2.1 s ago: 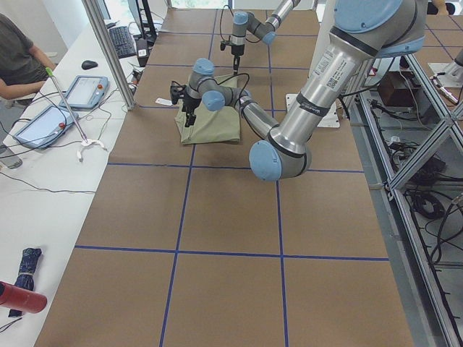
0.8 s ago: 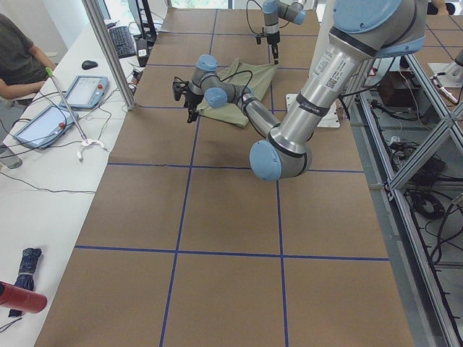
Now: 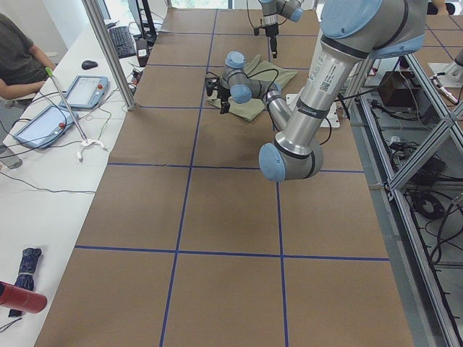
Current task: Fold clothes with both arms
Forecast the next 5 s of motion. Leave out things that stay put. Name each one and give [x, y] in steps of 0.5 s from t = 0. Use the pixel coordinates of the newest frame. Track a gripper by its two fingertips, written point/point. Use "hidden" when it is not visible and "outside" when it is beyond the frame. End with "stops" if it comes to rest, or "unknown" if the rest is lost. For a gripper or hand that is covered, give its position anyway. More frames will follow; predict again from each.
olive green shirt: [251, 87] [251, 87] [251, 87] [251, 87] [248, 89] [237, 95] [225, 102] [217, 106] [212, 106] stops
robot's left gripper: [222, 114]/[219, 99] [252, 119]/[246, 106] [253, 122]/[247, 111] [249, 119]/[248, 117] [240, 118]/[240, 118] [217, 120]/[217, 119] [189, 122]/[189, 122] [168, 118]/[168, 117] [159, 113]/[160, 112] [154, 117]/[156, 107] [162, 128]/[167, 114]
robot's right gripper: [275, 58]/[275, 55] [256, 51]/[257, 50] [251, 53]/[253, 51] [251, 53]/[253, 52] [251, 53]/[253, 52] [251, 53]/[253, 52] [249, 54]/[251, 52] [249, 54]/[251, 53] [248, 54]/[250, 53] [244, 60]/[246, 58] [240, 73]/[241, 67]

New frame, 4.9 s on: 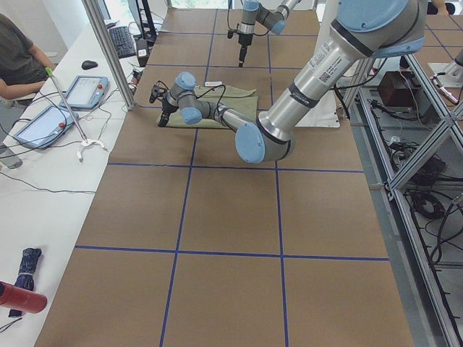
robot's left gripper: [161, 127]/[165, 113] [170, 131]/[175, 117] [173, 132]/[178, 117] stops
robot's right gripper: [240, 69]/[242, 65] [241, 88]/[241, 78] [248, 98]/[246, 87] [249, 97]/[246, 86] [247, 94]/[244, 83] [244, 84]/[240, 73] [237, 81]/[233, 71] [229, 94]/[226, 84] [233, 95]/[229, 85] stops

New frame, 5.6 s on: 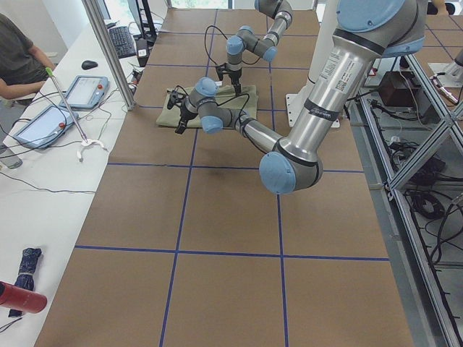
robot's right gripper: [237, 95]/[233, 85] [240, 96]/[235, 86] [237, 95]/[234, 84] [236, 92]/[232, 81] [234, 88]/[231, 77] [232, 83]/[228, 73] [224, 86]/[221, 76] [216, 93]/[213, 82] [212, 93]/[208, 82] [210, 93]/[207, 82] [207, 88]/[204, 77]

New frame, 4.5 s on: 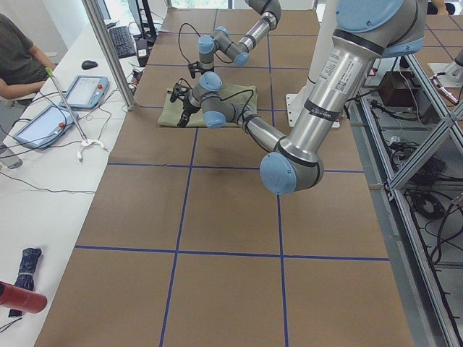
robot's left gripper: [179, 125]/[184, 110] [179, 125]/[185, 110] [180, 124]/[185, 110] [179, 124]/[185, 110] [179, 125]/[184, 110] [181, 126]/[186, 111] [181, 125]/[186, 110] [181, 125]/[186, 110] [190, 122]/[195, 107] [218, 119]/[217, 101] [249, 118]/[243, 103]
robot's right gripper: [210, 93]/[207, 82] [207, 88]/[204, 77] [205, 82]/[201, 72] [198, 83]/[194, 72] [190, 89]/[186, 78] [187, 92]/[183, 82] [184, 88]/[180, 78] [182, 86]/[179, 75] [182, 82]/[179, 71] [198, 70]/[195, 61] [215, 62]/[212, 54]

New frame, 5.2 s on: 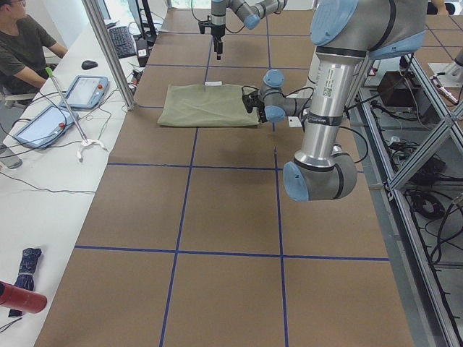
robot's left gripper: [258, 120]/[252, 106] [261, 124]/[254, 110] [260, 127]/[253, 113] [259, 127]/[253, 114] [258, 127]/[253, 116] [256, 127]/[252, 118] [255, 125]/[253, 121] [255, 121]/[255, 120] [257, 116]/[256, 116] stops
robot's right gripper: [218, 60]/[216, 53] [222, 62]/[219, 54] [222, 62]/[219, 55] [222, 63]/[220, 55] [222, 63]/[219, 56] [222, 63]/[219, 56] [222, 63]/[220, 56] [223, 64]/[220, 56] [230, 72]/[231, 64] [245, 83]/[250, 75] [253, 91]/[259, 84]

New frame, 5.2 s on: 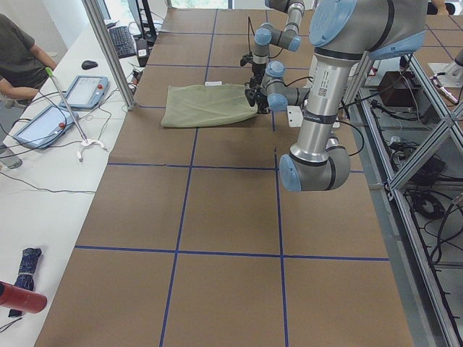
olive green shirt: [210, 105] [210, 105] [210, 105] [210, 105] [210, 105] [210, 105] [211, 105] [212, 105] [214, 105] [228, 105] [239, 106]
robot's left gripper: [258, 113]/[258, 113] [259, 113]/[258, 113] [259, 113]/[258, 112] [259, 113]/[258, 112] [259, 113]/[258, 112] [259, 113]/[259, 112] [259, 113]/[259, 113] [259, 113]/[259, 112] [260, 111]/[260, 110] [275, 107]/[275, 106] [283, 101]/[283, 101]
robot's right gripper: [253, 93]/[259, 85] [252, 94]/[258, 86] [252, 94]/[258, 87] [252, 94]/[259, 87] [253, 95]/[260, 87] [253, 95]/[260, 88] [255, 95]/[258, 91] [255, 92]/[255, 92] [257, 91]/[257, 91] [273, 84]/[273, 83] [277, 82]/[277, 82]

